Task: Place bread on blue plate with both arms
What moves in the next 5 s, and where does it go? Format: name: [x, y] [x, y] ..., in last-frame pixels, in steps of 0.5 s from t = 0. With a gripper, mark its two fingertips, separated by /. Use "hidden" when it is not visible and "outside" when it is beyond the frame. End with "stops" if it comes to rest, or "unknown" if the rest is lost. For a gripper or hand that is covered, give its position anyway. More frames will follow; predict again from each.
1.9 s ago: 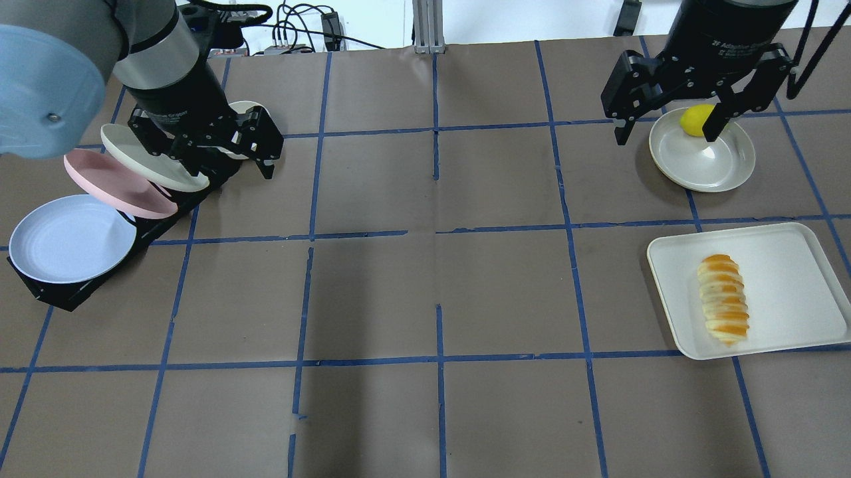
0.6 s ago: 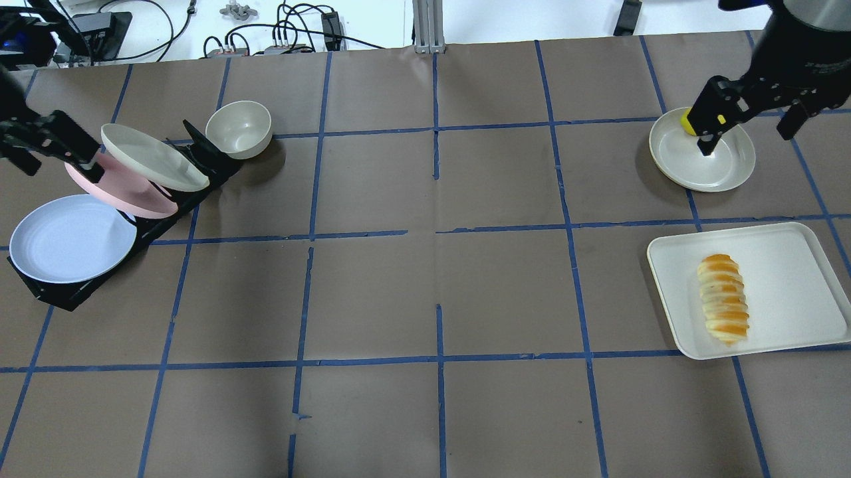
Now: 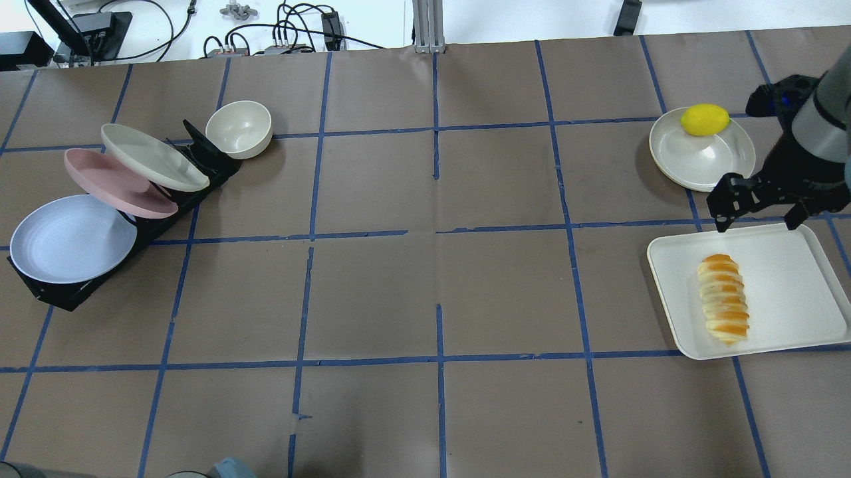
blue plate: [72, 239] [72, 239] [72, 239] [72, 239] [66, 237] [58, 235] [35, 229] [27, 211] [141, 193] [294, 212] [403, 228]
ridged bread roll: [723, 299] [723, 299] [723, 299] [723, 299] [723, 298] [723, 298] [724, 293] [732, 280] [769, 249] [786, 189] [708, 154]
robot's left gripper: outside outside outside/[25, 223] [29, 217]/[53, 225] [47, 224]/[53, 226] [40, 217]/[42, 217] outside/[0, 207] outside [91, 161]/[93, 161] [253, 188]/[254, 188] [358, 205]/[360, 206]
robot's right gripper: [721, 225]/[786, 223] [724, 276]/[776, 282] [705, 292]/[752, 300] [708, 296]/[752, 300] [706, 297]/[748, 301] [703, 295]/[742, 299] [706, 292]/[730, 294] [724, 279]/[732, 279] [760, 249]/[767, 249] [786, 183]/[794, 183] [700, 154]/[708, 153]

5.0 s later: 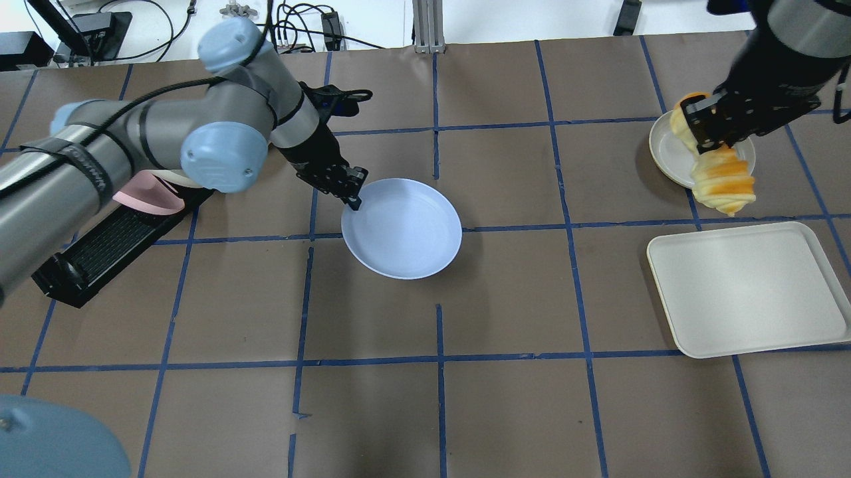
blue plate: [402, 228] [436, 227] stops
ridged bread roll: [711, 154] [636, 161] [582, 172] [517, 187] [470, 200] [447, 207] [444, 212] [444, 218] [445, 223] [452, 221] [460, 219]
robot's left gripper: [355, 205]/[357, 205] [395, 206]/[396, 207] [373, 187]/[396, 189] [283, 159]/[334, 168] [188, 154]/[252, 167] [189, 163]/[256, 166] stops
robot's right gripper: [704, 154]/[712, 153] [629, 157]/[637, 155] [578, 166]/[585, 165] [512, 177]/[519, 177] [465, 196]/[471, 195] [442, 200]/[447, 199] [440, 206]/[445, 205] [437, 211]/[450, 209] [419, 213]/[465, 203] [419, 210]/[466, 200] [451, 163]/[503, 156]

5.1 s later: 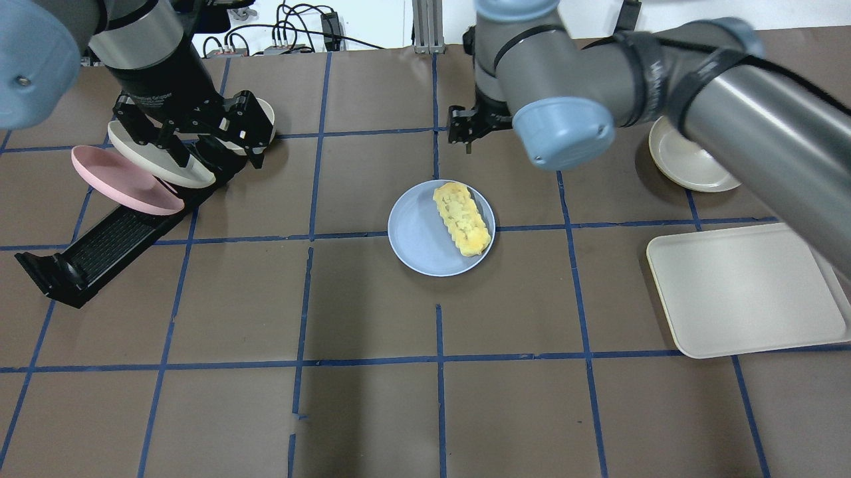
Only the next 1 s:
robot's right gripper: [472, 147]/[528, 142] [564, 106]/[631, 102] [592, 138]/[667, 133]

